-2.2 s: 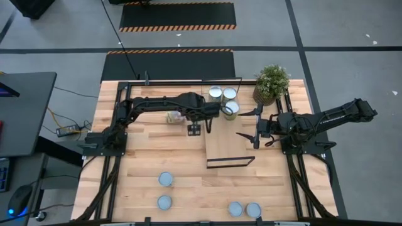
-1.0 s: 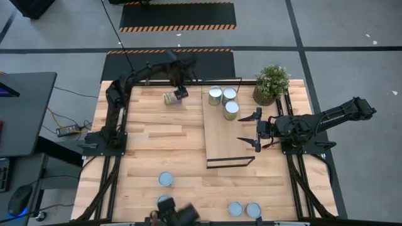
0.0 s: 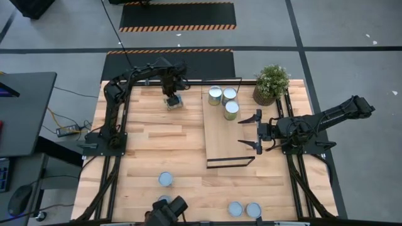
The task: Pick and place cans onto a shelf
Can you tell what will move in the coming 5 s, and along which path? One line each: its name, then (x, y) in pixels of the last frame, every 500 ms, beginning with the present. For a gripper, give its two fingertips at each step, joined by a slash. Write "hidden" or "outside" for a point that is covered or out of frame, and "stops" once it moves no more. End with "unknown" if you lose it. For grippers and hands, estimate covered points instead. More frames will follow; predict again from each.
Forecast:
can with blue and yellow label: (174, 102) (177, 104) (178, 104) (177, 105) (177, 113) (195, 118) (204, 125) (210, 122) (215, 118) (222, 114) (227, 113)
robot's left gripper: (170, 98)/(173, 106) (173, 98)/(178, 109) (175, 101)/(179, 112) (172, 104)/(175, 113) (171, 116)/(177, 122) (191, 122)/(194, 128) (203, 128)/(204, 137) (204, 127)/(207, 132) (217, 121)/(215, 130) (221, 110)/(218, 123) (223, 106)/(219, 119)
robot's right gripper: (237, 140)/(238, 123) (237, 140)/(238, 123) (237, 140)/(238, 123) (237, 140)/(237, 122) (234, 138)/(235, 121) (232, 137)/(234, 120) (232, 132)/(236, 115) (228, 132)/(231, 119) (229, 126)/(235, 113) (233, 127)/(238, 111) (232, 126)/(237, 107)

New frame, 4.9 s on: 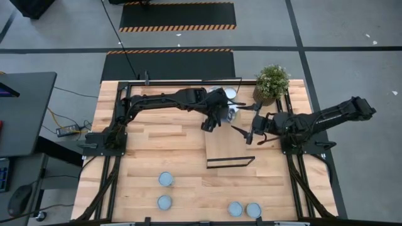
can with blue and yellow label: (226, 114) (229, 111) (231, 110) (232, 109) (233, 108) (234, 108) (234, 108) (230, 108) (223, 109) (216, 109) (213, 112)
robot's left gripper: (223, 108)/(219, 121) (227, 101)/(224, 115) (231, 99)/(228, 113) (234, 100)/(230, 114) (234, 101)/(231, 115) (229, 99)/(227, 116) (212, 106)/(213, 125) (200, 125)/(200, 142) (200, 118)/(203, 135) (204, 115)/(205, 133) (204, 112)/(205, 131)
robot's right gripper: (231, 126)/(236, 107) (233, 119)/(240, 102) (233, 117)/(240, 100) (233, 117)/(240, 100) (233, 116)/(239, 101) (233, 116)/(239, 101) (235, 116)/(241, 101) (235, 116)/(241, 101) (227, 116)/(232, 101) (220, 117)/(223, 100) (217, 120)/(219, 103)

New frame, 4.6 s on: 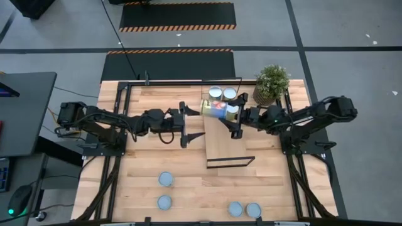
can with blue and yellow label: (214, 109) (213, 113) (211, 117) (210, 117) (209, 117) (208, 117) (205, 114) (205, 112) (208, 113) (210, 114) (211, 116)
robot's left gripper: (204, 114)/(205, 132) (204, 112)/(205, 131) (203, 107)/(205, 125) (206, 108)/(208, 126) (209, 107)/(210, 127) (209, 108)/(210, 123) (208, 104)/(210, 119) (205, 103)/(208, 115) (212, 105)/(215, 116) (212, 107)/(215, 118) (213, 109)/(216, 121)
robot's right gripper: (219, 117)/(222, 101) (216, 121)/(218, 104) (214, 127)/(215, 110) (213, 126)/(214, 109) (212, 126)/(213, 109) (211, 126)/(213, 109) (216, 124)/(219, 106) (232, 121)/(238, 103) (234, 128)/(239, 110) (235, 132)/(240, 114) (235, 132)/(239, 114)

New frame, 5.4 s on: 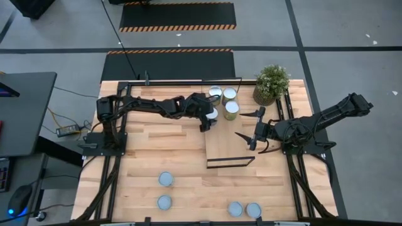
robot's left gripper: (215, 107)/(217, 120) (219, 104)/(221, 118) (215, 107)/(216, 122) (203, 112)/(205, 125) (200, 106)/(204, 117) (201, 102)/(206, 113) (203, 115)/(207, 125) (204, 114)/(208, 125) (204, 111)/(209, 121) (205, 111)/(211, 120) (205, 106)/(211, 115)
robot's right gripper: (235, 132)/(239, 114) (235, 132)/(239, 114) (235, 132)/(239, 115) (235, 133)/(239, 115) (235, 132)/(239, 115) (235, 133)/(239, 116) (238, 118)/(248, 104) (240, 117)/(249, 104) (240, 112)/(250, 100) (237, 111)/(247, 99) (237, 111)/(247, 99)

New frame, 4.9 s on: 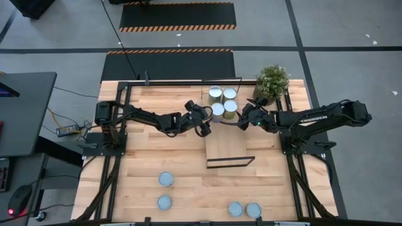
robot's left gripper: (206, 108)/(212, 117) (204, 105)/(211, 114) (207, 105)/(213, 115) (206, 105)/(212, 115) (206, 110)/(211, 120) (201, 125)/(204, 137) (185, 163)/(185, 174) (187, 163)/(187, 176) (187, 154)/(188, 168) stops
robot's right gripper: (237, 111)/(247, 99) (238, 111)/(248, 99) (236, 114)/(245, 101) (237, 113)/(246, 100) (238, 108)/(248, 95) (237, 116)/(246, 101) (238, 129)/(242, 111) (242, 155)/(238, 135) (245, 178)/(238, 158) (242, 200)/(237, 181) (242, 217)/(239, 197)

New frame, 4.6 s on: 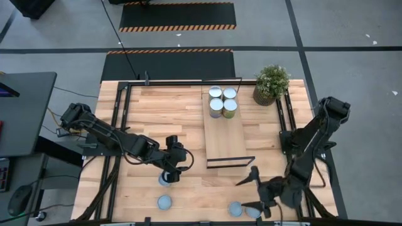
robot's right gripper: (241, 204)/(236, 185) (242, 219)/(239, 200) (249, 219)/(248, 201) (252, 216)/(252, 198) (254, 209)/(255, 194) (262, 190)/(266, 176) (265, 166)/(270, 153) (257, 135)/(265, 124) (235, 127)/(243, 117) (231, 127)/(239, 118) (230, 128)/(239, 116)

